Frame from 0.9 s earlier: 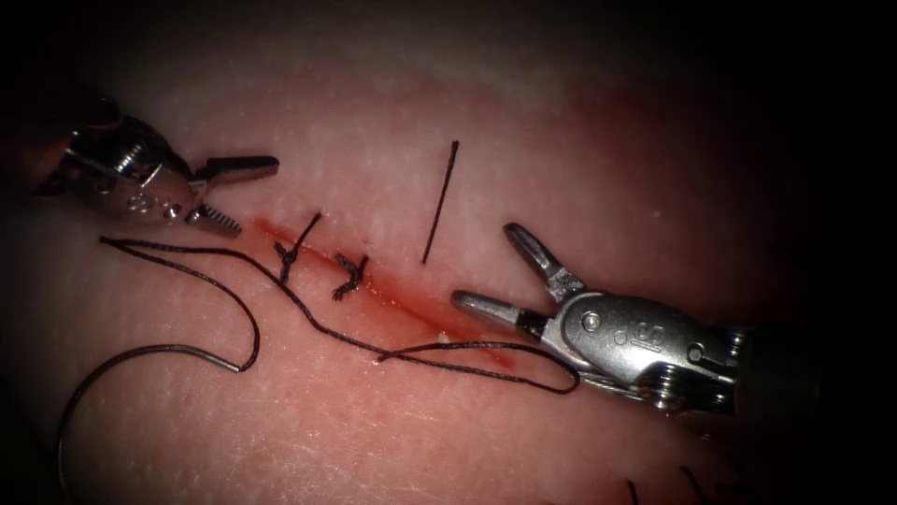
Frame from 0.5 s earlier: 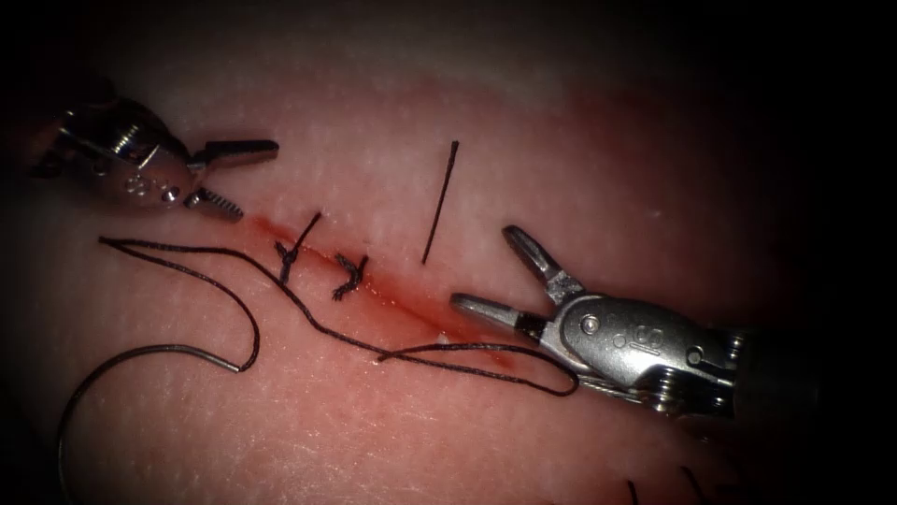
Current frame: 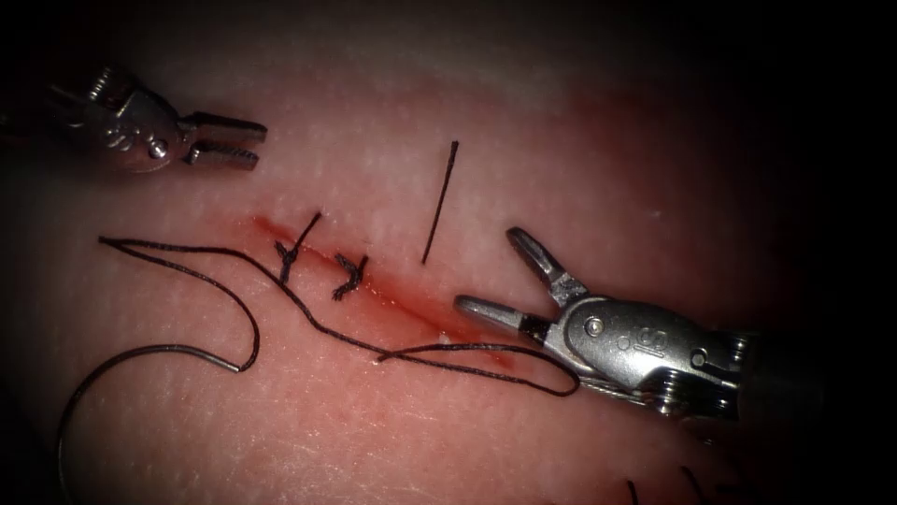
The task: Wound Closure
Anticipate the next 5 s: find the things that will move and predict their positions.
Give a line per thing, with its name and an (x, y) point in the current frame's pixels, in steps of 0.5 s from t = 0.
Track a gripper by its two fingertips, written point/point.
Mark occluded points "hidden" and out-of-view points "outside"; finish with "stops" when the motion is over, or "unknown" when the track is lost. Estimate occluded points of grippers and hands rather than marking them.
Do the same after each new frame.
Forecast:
black suture thread: (311, 317) (311, 317) (311, 317) (312, 317) (313, 316) (305, 301) (291, 255) (279, 223) (279, 220) (288, 223) (296, 226)
left gripper: (265, 132)/(256, 161) (296, 150)/(269, 222) (312, 218)/(274, 302) (331, 253)/(286, 338) (343, 271)/(309, 330) (294, 253)/(286, 271) (255, 155)/(250, 175) (224, 88)/(221, 109) (224, 86)/(223, 107) (244, 91)/(243, 113) (268, 95)/(266, 118)
right gripper: (512, 230)/(457, 302) (513, 230)/(458, 302) (515, 233)/(461, 303) (514, 233)/(459, 304) (514, 235)/(460, 306) (522, 233)/(467, 304) (532, 226)/(476, 294) (522, 219)/(465, 286) (468, 208)/(423, 265) (406, 212)/(387, 240) (339, 202)/(332, 215)

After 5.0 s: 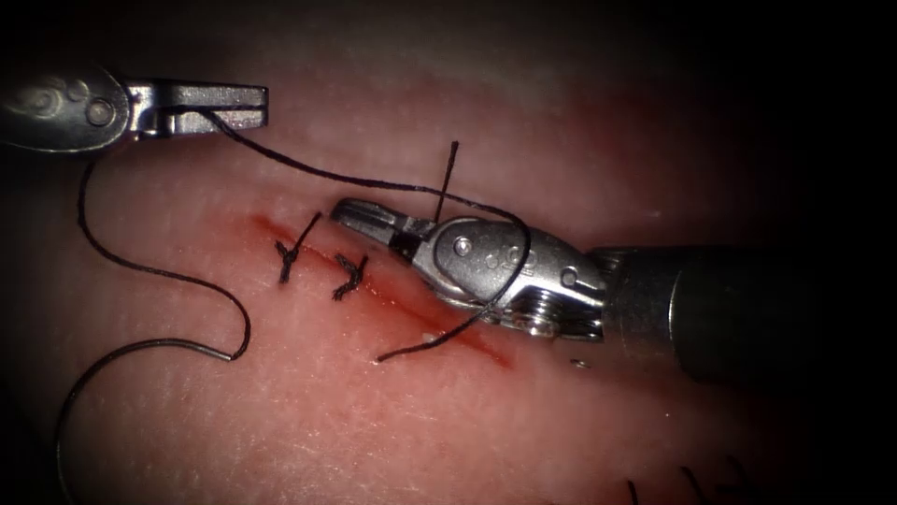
black suture thread: (296, 226) (303, 226) (320, 238) (330, 255) (330, 263) (327, 270) (324, 276) (316, 261) (313, 247) (320, 240) (322, 255)
left gripper: (268, 95)/(266, 118) (280, 86)/(279, 105) (304, 129)/(303, 147) (324, 190)/(323, 209) (319, 220)/(317, 240) (307, 243)/(305, 264) (296, 267)/(293, 288) (340, 177)/(338, 198) (371, 108)/(369, 128) (384, 91)/(383, 107) (381, 146)/(378, 161)
right gripper: (339, 202)/(332, 215) (315, 213)/(308, 230) (338, 202)/(329, 217) (335, 194)/(326, 209) (342, 187)/(323, 222) (350, 180)/(321, 239) (359, 173)/(318, 257) (334, 200)/(296, 284) (314, 223)/(279, 307) (301, 237)/(271, 324) (292, 206)/(265, 297)

